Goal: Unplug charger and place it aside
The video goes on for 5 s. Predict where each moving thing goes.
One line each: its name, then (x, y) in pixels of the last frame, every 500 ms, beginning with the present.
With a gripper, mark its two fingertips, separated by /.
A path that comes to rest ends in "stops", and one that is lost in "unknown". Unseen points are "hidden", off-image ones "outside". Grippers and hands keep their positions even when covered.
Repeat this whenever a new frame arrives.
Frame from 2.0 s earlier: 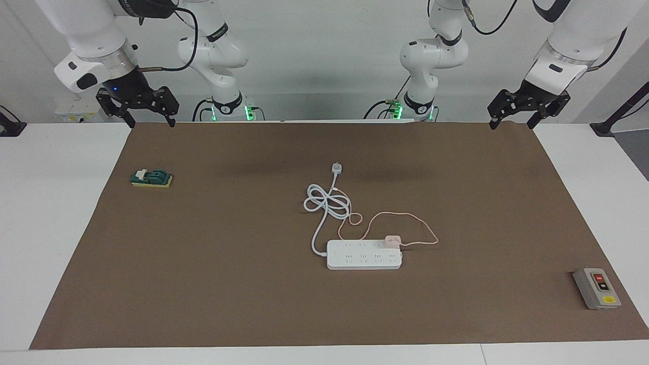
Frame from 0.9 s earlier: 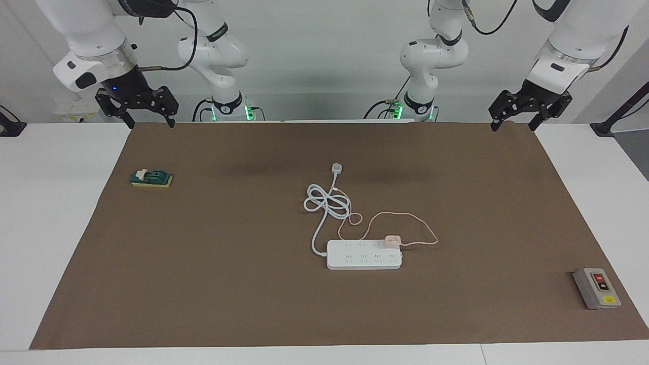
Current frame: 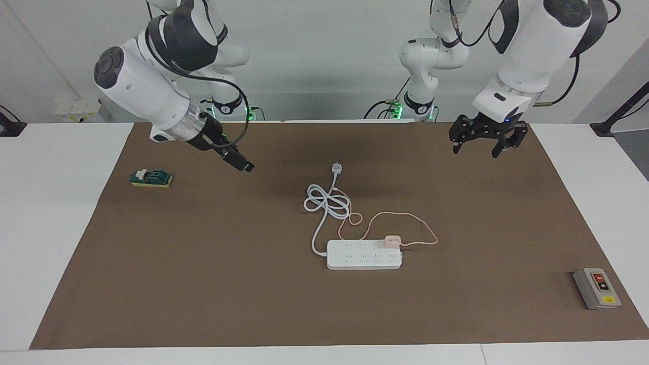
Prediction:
robot's left gripper: (459, 150)/(495, 154) (440, 166)/(472, 183) (415, 176)/(444, 196) (408, 199)/(429, 222) (400, 219)/(417, 243) (396, 230)/(411, 255) (391, 229)/(403, 255) (383, 229)/(394, 255) (383, 228)/(393, 255) (385, 228)/(394, 254) (387, 234)/(392, 250)
robot's right gripper: (233, 150)/(249, 167) (289, 175)/(296, 201) (320, 206)/(322, 235) (329, 223)/(333, 252) (340, 232)/(345, 260) (344, 237)/(350, 264) (343, 238)/(349, 265) stops

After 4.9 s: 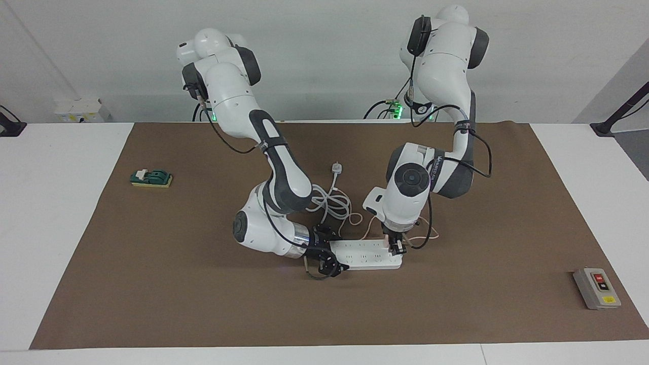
pink charger with cable: (392, 241) (392, 241) (392, 241) (392, 241) (393, 240) (414, 234) (454, 217) (510, 188) (536, 172) (527, 165) (469, 193)
robot's left gripper: (387, 234)/(392, 250) (388, 238)/(391, 248) (389, 239)/(391, 248) (389, 239)/(391, 248) (389, 238)/(392, 247) (412, 231)/(416, 240) (457, 212)/(463, 221) (509, 185)/(516, 193) (531, 172)/(539, 180) (521, 163)/(532, 167) (507, 158)/(532, 161)
robot's right gripper: (341, 242)/(347, 267) (341, 242)/(347, 267) (341, 242)/(347, 267) (341, 242)/(347, 267) (341, 242)/(347, 267) (341, 242)/(347, 267) (340, 242)/(347, 268) (335, 240)/(341, 267) (310, 228)/(316, 257) (270, 210)/(279, 236) (194, 194)/(219, 204)

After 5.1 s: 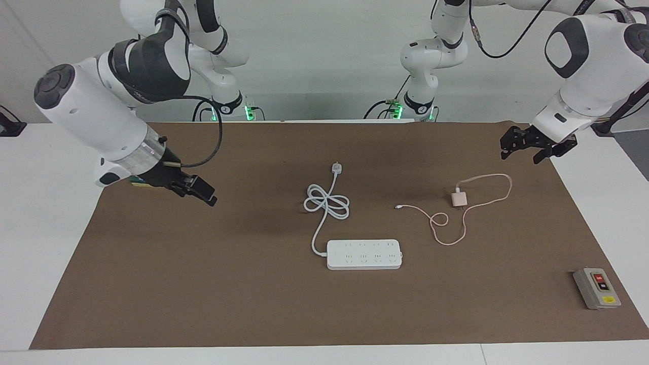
robot's left gripper: (505, 156)/(534, 160) (509, 147)/(545, 150) (515, 137)/(552, 138) (508, 115)/(544, 114) (495, 125)/(529, 125) (493, 127)/(527, 126) (487, 138)/(520, 137) (483, 150)/(515, 147) (484, 152)/(516, 150) (483, 150)/(514, 147) (489, 152)/(522, 148)
robot's right gripper: (184, 194)/(211, 201) (140, 168)/(178, 167) (120, 125)/(158, 121) stops

